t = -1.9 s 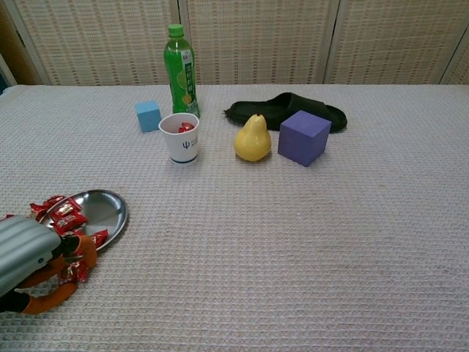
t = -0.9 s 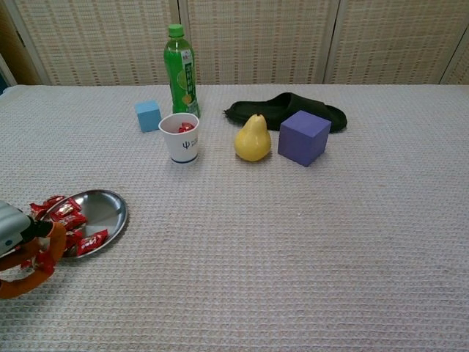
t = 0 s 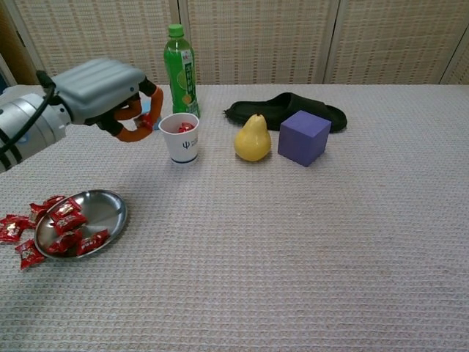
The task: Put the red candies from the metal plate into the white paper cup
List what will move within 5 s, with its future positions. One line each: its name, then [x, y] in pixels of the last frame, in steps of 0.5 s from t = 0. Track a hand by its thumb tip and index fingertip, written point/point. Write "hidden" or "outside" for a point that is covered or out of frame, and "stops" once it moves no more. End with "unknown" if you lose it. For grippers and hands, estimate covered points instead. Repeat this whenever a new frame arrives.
red wrapped candy: [144, 122] [171, 107] [177, 128] stops
red wrapped candy: [11, 231] [11, 231] [11, 231] [11, 231] [11, 231] [11, 231] [11, 231] [11, 231] [10, 234] [6, 239] [18, 206]
red wrapped candy: [16, 221] [16, 221] [16, 221] [16, 221] [16, 221] [16, 221] [16, 221] [15, 221] [12, 223] [6, 223] [4, 224]
robot hand with orange fingertips: [149, 130]/[152, 121] [175, 113]/[177, 106] [180, 120]/[198, 97] [151, 145]/[177, 106] [14, 225]/[48, 173] [0, 239]/[29, 197] [0, 243]/[20, 209] [4, 245]/[30, 215] [3, 247]/[26, 219] [1, 249]/[17, 230] [17, 215]/[26, 202]

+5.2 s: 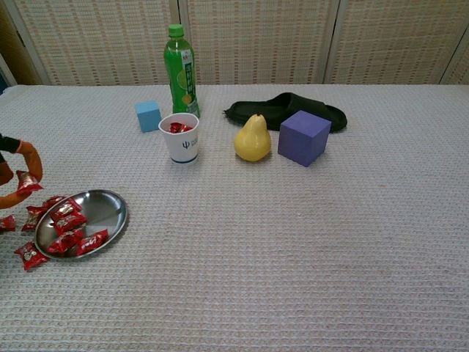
red wrapped candy: [28, 183] [122, 130] [172, 117] [177, 126] stops
robot hand with orange fingertips: [29, 192]/[36, 180] [121, 138]/[127, 127] [168, 122]/[177, 109] [162, 130]/[182, 94] [83, 165]/[107, 123] [0, 227]/[16, 189] [0, 237]/[5, 212] [0, 232]/[7, 219] [0, 235]/[7, 221] [0, 234]/[6, 220] [0, 225]/[5, 212]

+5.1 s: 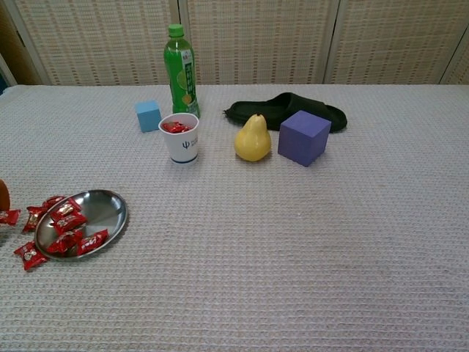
red wrapped candy: [7, 217] [90, 139] [155, 111] [185, 122] stops
red wrapped candy: [31, 255] [31, 255] [31, 255] [31, 255] [31, 255] [31, 255] [31, 255] [29, 257] [19, 262] [12, 263] [3, 267]
red wrapped candy: [34, 219] [34, 219] [34, 219] [34, 219] [34, 219] [34, 219] [34, 219] [33, 218] [28, 217] [27, 218] [20, 219]
red wrapped candy: [65, 210] [65, 210] [65, 210] [65, 210] [65, 210] [65, 210] [65, 210] [64, 211] [59, 213] [51, 219] [41, 222]
red wrapped candy: [70, 223] [70, 223] [70, 223] [70, 223] [70, 223] [70, 223] [70, 223] [68, 224] [58, 229] [50, 235] [39, 238]
red wrapped candy: [66, 241] [66, 241] [66, 241] [66, 241] [66, 241] [66, 241] [66, 241] [63, 242] [52, 246] [45, 250] [35, 254]
red wrapped candy: [92, 242] [92, 242] [92, 242] [92, 242] [92, 242] [92, 242] [92, 242] [88, 244] [71, 251] [65, 256] [57, 259]
round metal plate: [81, 224] [81, 224] [81, 224] [81, 224] [81, 224] [81, 224] [81, 224] [80, 225] [72, 227] [67, 232] [57, 235]
robot hand with orange fingertips: [0, 223]/[5, 210] [85, 147]/[91, 133] [152, 118]/[156, 106] [177, 127]/[188, 104] [150, 161]/[174, 128] [28, 258]/[59, 221] [7, 274]/[37, 235] [12, 279]/[38, 241] [8, 277]/[32, 246] [6, 278]/[26, 249] [0, 280]/[16, 255]

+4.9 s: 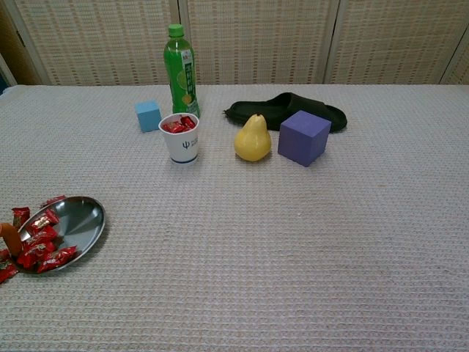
red wrapped candy: [4, 266] [0, 268] [7, 265] [11, 264] [5, 271] [17, 251] [48, 188] [121, 130] [171, 110] [177, 119] [177, 120]
red wrapped candy: [42, 221] [33, 226] [35, 224] [44, 220] stops
red wrapped candy: [40, 238] [35, 241] [41, 236] [86, 203] stops
red wrapped candy: [36, 254] [34, 255] [41, 253] [56, 244] stops
red wrapped candy: [57, 259] [59, 257] [66, 251] [80, 241] stops
round metal plate: [58, 235] [56, 235] [58, 232] [66, 226] stops
robot hand with orange fingertips: [0, 280]/[17, 254] [0, 278]/[10, 259] [13, 274]/[23, 258] [11, 274]/[31, 239] [0, 281]/[9, 254] [12, 257]/[16, 241] [42, 195]/[50, 179] [114, 134]/[123, 123] [165, 110]/[174, 99] [169, 113]/[183, 98] [131, 131]/[145, 112]

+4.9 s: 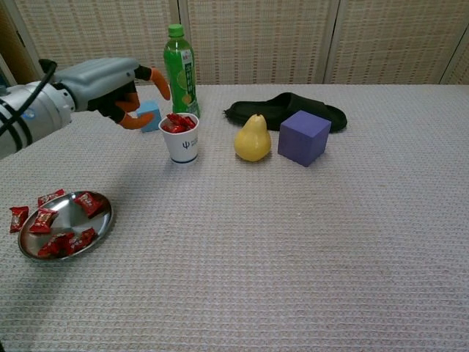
red wrapped candy: [19, 219] [19, 219] [19, 219] [19, 219] [14, 222] [19, 216] [54, 185] [53, 185] [53, 185] [64, 184] [73, 186]
red wrapped candy: [51, 198] [51, 198] [51, 198] [51, 198] [51, 198] [51, 198] [51, 198] [51, 198] [51, 198] [60, 195] [69, 194]
red wrapped candy: [43, 221] [43, 221] [43, 221] [43, 221] [43, 221] [44, 221] [46, 220] [46, 220] [46, 220] [50, 219] [55, 218]
red wrapped candy: [89, 204] [89, 204] [89, 204] [89, 204] [89, 204] [89, 204] [90, 203] [90, 203] [90, 203] [94, 204] [98, 207]
robot hand with orange fingertips: [152, 116]/[168, 98] [44, 192]/[52, 166] [1, 222]/[12, 199] [5, 223]/[21, 206] [7, 227]/[15, 214] [16, 208]/[20, 197] [62, 116]/[67, 110] [98, 123]/[107, 114] [20, 197]/[35, 181] [42, 197]/[56, 180] [58, 198]/[72, 181]

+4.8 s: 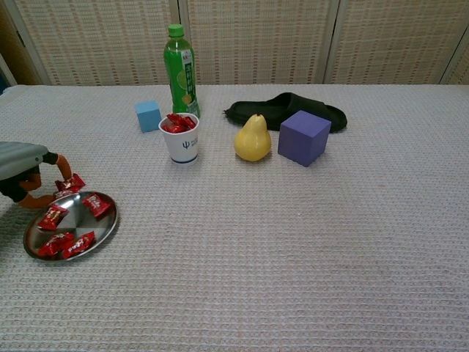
red wrapped candy: [70, 184] [78, 188] [86, 196] [82, 194] [107, 155] [156, 118] [183, 107] [175, 114] [171, 120] [173, 123] [174, 125]
red wrapped candy: [65, 194] [74, 194] [78, 195] [73, 191] [99, 153] [147, 117] [174, 108] [167, 114] stops
red wrapped candy: [53, 218] [59, 218] [64, 221] stops
red wrapped candy: [96, 205] [101, 210] [103, 223] [100, 231] stops
red wrapped candy: [56, 244] [50, 246] [43, 252] [39, 257] stops
red wrapped candy: [78, 245] [70, 250] [58, 261] [53, 270] stops
round metal plate: [71, 227] [70, 230] [67, 238] [64, 245] stops
robot hand with orange fingertips: [55, 198]/[69, 180] [64, 198]/[78, 182] [73, 199]/[85, 188] [70, 196]/[80, 185] [96, 159]/[105, 147] [145, 124]/[153, 110] [172, 114]/[180, 99] [164, 119]/[172, 105] [160, 124]/[173, 106] [160, 117]/[178, 86] [147, 113]/[168, 75]

